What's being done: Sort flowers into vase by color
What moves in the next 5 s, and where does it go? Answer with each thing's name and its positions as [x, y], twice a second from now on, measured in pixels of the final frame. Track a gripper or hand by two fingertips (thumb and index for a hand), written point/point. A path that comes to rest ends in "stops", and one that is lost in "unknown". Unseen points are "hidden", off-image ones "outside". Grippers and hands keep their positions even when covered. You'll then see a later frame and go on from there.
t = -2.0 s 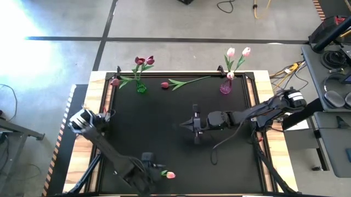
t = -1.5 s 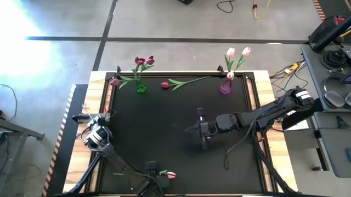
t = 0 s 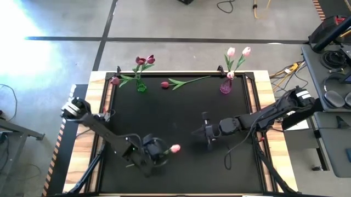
pink tulip: [155, 156] [166, 143] [178, 131] [187, 120] [188, 116] [197, 109] [206, 105] [213, 97] [222, 88] [231, 79] [240, 70]
left gripper: [160, 156]/[159, 153] [170, 143]/[169, 141] [179, 130]/[179, 128] [187, 119]/[187, 117] [188, 116]/[188, 114] [188, 112]/[188, 105] [184, 109]/[185, 99] [178, 105]/[177, 96] [175, 103]/[174, 95] [173, 101]/[172, 93] [171, 99]/[169, 92]
right gripper: [191, 134]/[191, 132] [190, 130]/[191, 125] [190, 125]/[191, 118] [189, 121]/[191, 113] [191, 116]/[192, 113] [199, 109]/[200, 107] [207, 105]/[208, 102] [216, 96]/[217, 94] [224, 87]/[225, 85] [232, 78]/[233, 76] [240, 69]/[241, 67]

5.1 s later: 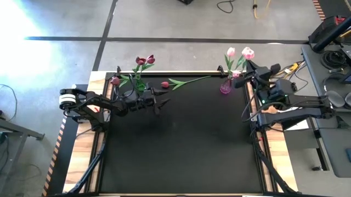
pink tulip: [241, 68] [249, 67] [246, 65] [244, 65] [241, 65] [233, 66] [231, 69] [231, 70] [230, 73] stops
right gripper: [241, 67]/[243, 65] [250, 65]/[252, 63] [249, 62]/[251, 60] [247, 62]/[249, 61] [244, 63]/[245, 61] [233, 65]/[235, 63] [231, 68]/[232, 67] [231, 69]/[232, 67] [229, 72]/[233, 67] [231, 73]/[238, 67] [232, 78]/[238, 70]

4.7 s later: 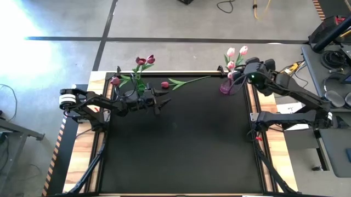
dark red tulip: [183, 83] [183, 83] [183, 83] [183, 83] [183, 83] [183, 83] [183, 83] [183, 83] [182, 85] [177, 82] [171, 84]
left gripper: [171, 99]/[169, 92] [169, 100]/[168, 95] [167, 102]/[166, 97] [164, 103]/[164, 100] [161, 106]/[160, 102] [159, 106]/[159, 103] [159, 107]/[159, 104] [159, 107]/[159, 105] [158, 107]/[158, 104] [154, 106]/[154, 103] [153, 106]/[153, 103]
right gripper: [233, 73]/[240, 66] [228, 83]/[233, 75] [208, 93]/[211, 85] [186, 100]/[188, 91] [175, 94]/[176, 85] [172, 89]/[173, 80] [173, 87]/[173, 80] [176, 85]/[176, 82] [175, 85]/[175, 83] [170, 82]/[170, 79] [165, 82]/[166, 80]
human hand: outside outside outside outside outside outside [185, 191]/[186, 185] [188, 187]/[187, 181] [188, 190]/[186, 185] [185, 196]/[183, 192] outside

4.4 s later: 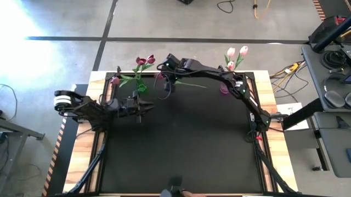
dark red tulip: [178, 82] [173, 84] [167, 85] [162, 82] [155, 78] [146, 76] [142, 77] [141, 77] [141, 76] [141, 76] [139, 73]
left gripper: [155, 106]/[154, 103] [153, 106]/[153, 103] [152, 106]/[152, 102] [150, 106]/[149, 102] [146, 108]/[145, 105] [144, 109]/[144, 105] stops
right gripper: [171, 82]/[171, 79] [166, 82]/[167, 80] [161, 82]/[162, 80] [157, 80]/[157, 78] [150, 75]/[150, 73] [141, 73]/[141, 71] [137, 75]/[138, 73] [137, 74]/[138, 72] [137, 73]/[138, 71] [137, 73]/[138, 71] [137, 70]/[138, 67]

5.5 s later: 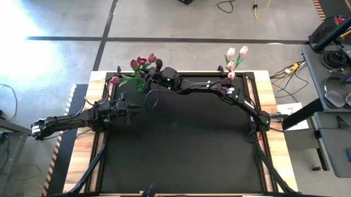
left gripper: [143, 109]/[143, 106] [143, 109]/[143, 106] [142, 109]/[142, 105] [140, 106]/[139, 102] stops
right gripper: [138, 74]/[141, 67] [136, 83]/[139, 75] [149, 92]/[151, 88] [177, 100]/[178, 98] [193, 101]/[193, 99] [208, 101]/[209, 99] [224, 102]/[224, 100] stops

